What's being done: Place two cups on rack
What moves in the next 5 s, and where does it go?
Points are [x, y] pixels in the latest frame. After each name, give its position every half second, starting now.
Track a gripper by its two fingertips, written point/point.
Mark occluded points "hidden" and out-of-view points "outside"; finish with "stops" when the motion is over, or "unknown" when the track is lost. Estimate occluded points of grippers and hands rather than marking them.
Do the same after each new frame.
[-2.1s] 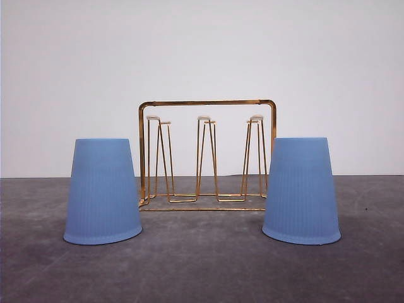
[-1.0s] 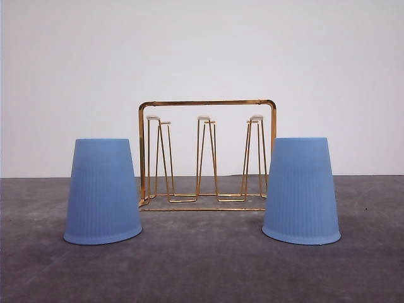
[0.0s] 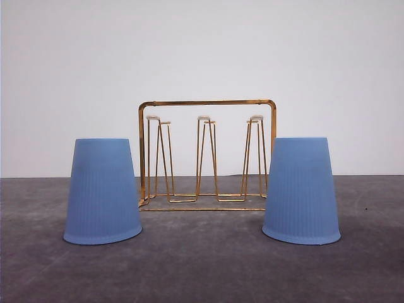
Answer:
blue ribbed cup: [103, 194] [103, 194] [103, 194] [105, 194] [108, 147] [122, 60] [141, 77] [153, 136] [151, 150] stops
robot's left gripper: outside [44, 67]/[66, 48] [116, 145]/[146, 136] [120, 193]/[137, 191] [121, 150]/[137, 145] [128, 48]/[144, 41] [147, 79]/[164, 74] [158, 150]/[177, 146] [126, 121]/[156, 114] [77, 113]/[105, 100] [6, 128]/[40, 112]
robot's right gripper: outside outside outside outside outside outside outside outside outside [403, 9]/outside [335, 80]/[368, 101]

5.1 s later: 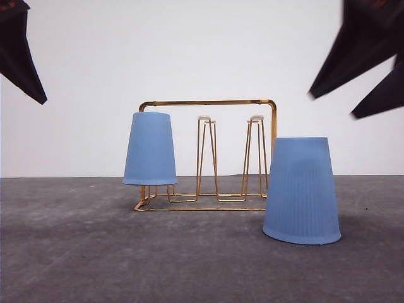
blue ribbed cup: [302, 193] [303, 193] [307, 166] [305, 117] [283, 132] [262, 147] [259, 150] stops
robot's left gripper: [8, 123]/[42, 108] [10, 122]/[44, 106] [10, 122]/[44, 105] [10, 122]/[44, 105] [10, 122]/[44, 105] [10, 122]/[44, 105] [7, 124]/[42, 108] [2, 128]/[37, 113] [14, 125]/[18, 124] [26, 116]/[26, 116] [1, 101]/[1, 101]
robot's right gripper: [319, 96]/[351, 114] [272, 156]/[303, 165] [290, 183]/[309, 189] [277, 59]/[295, 68] [246, 84]/[264, 90] [234, 147]/[264, 152] [256, 97]/[288, 108] [296, 87]/[327, 101] [344, 136]/[358, 142] [348, 133]/[350, 134] [347, 133]/[350, 134]

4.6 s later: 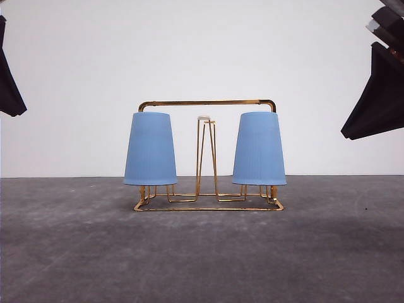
robot's left gripper: [26, 116]/[26, 116] outside outside stops
robot's right gripper: [347, 133]/[350, 134] [347, 133]/[350, 134] [347, 133]/[350, 134] [346, 131]/[349, 133] [377, 111]/[379, 112] outside outside stops

